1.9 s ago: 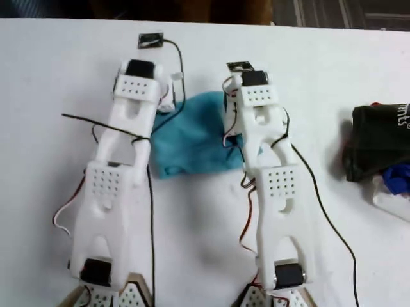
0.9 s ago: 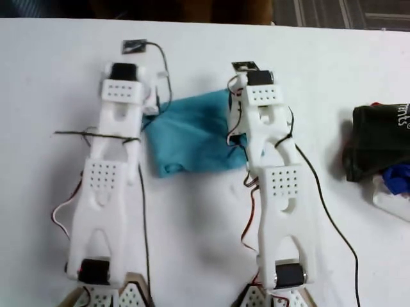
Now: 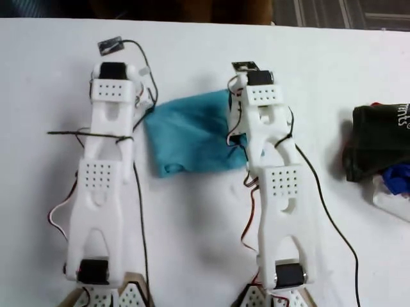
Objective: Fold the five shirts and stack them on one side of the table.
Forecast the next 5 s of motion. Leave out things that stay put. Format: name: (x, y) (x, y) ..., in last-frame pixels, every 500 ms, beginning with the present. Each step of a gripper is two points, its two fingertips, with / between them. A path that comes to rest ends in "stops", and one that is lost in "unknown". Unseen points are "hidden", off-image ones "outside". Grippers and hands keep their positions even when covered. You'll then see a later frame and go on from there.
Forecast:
teal shirt: (202, 132) (203, 133) (208, 132) (218, 130) (234, 128) (261, 126) (285, 135) (306, 151) (324, 164) stops
left gripper: (133, 124)/(149, 118) (143, 125)/(154, 121) (153, 124)/(160, 121) (162, 119)/(167, 118) (178, 117)/(183, 116) (204, 115)/(209, 114) (234, 122)/(239, 123) (265, 136)/(271, 139) (290, 143)/(297, 152) (241, 115)/(254, 123) (178, 114)/(193, 119)
right gripper: (240, 138)/(244, 138) (240, 138)/(244, 138) (245, 135)/(249, 135) (257, 132)/(261, 132) (278, 129)/(282, 129) (317, 124)/(321, 125) (341, 137)/(345, 139) (356, 162)/(359, 165) (365, 180)/(372, 186) (353, 159)/(366, 166) (279, 134)/(293, 131)

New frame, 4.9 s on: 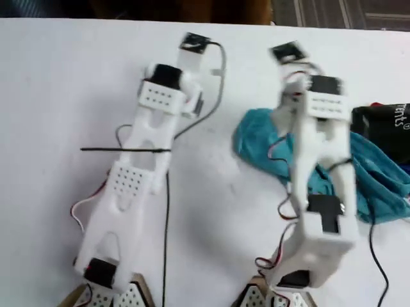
teal shirt: (327, 165) (331, 166) (350, 163) (362, 164) stops
left gripper: (180, 112)/(195, 117) (168, 124)/(183, 127) (149, 125)/(165, 127) (139, 127)/(154, 129) (134, 134)/(147, 136) (130, 140)/(142, 142) (134, 140)/(145, 142) (135, 146)/(146, 150) (125, 165)/(137, 168) (115, 184)/(128, 187) (106, 203)/(120, 207)
right gripper: (280, 132)/(296, 129) (274, 141)/(281, 139) (322, 129)/(327, 131) (352, 138)/(357, 141) (343, 116)/(353, 119) (320, 105)/(335, 107) (255, 130)/(269, 128) (240, 141)/(253, 137) (262, 141)/(275, 136) (278, 147)/(290, 143) (267, 184)/(279, 179)

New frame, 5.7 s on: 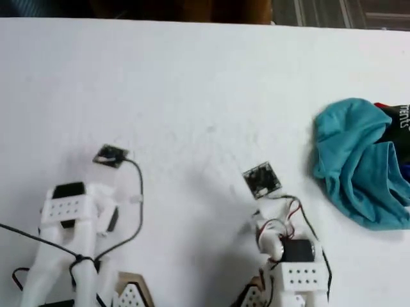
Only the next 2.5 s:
left gripper: (94, 230)/(108, 234) (87, 235)/(101, 237) (82, 238)/(97, 239) stops
right gripper: (252, 235)/(263, 230) (245, 232)/(255, 226) (241, 230)/(250, 224) stops

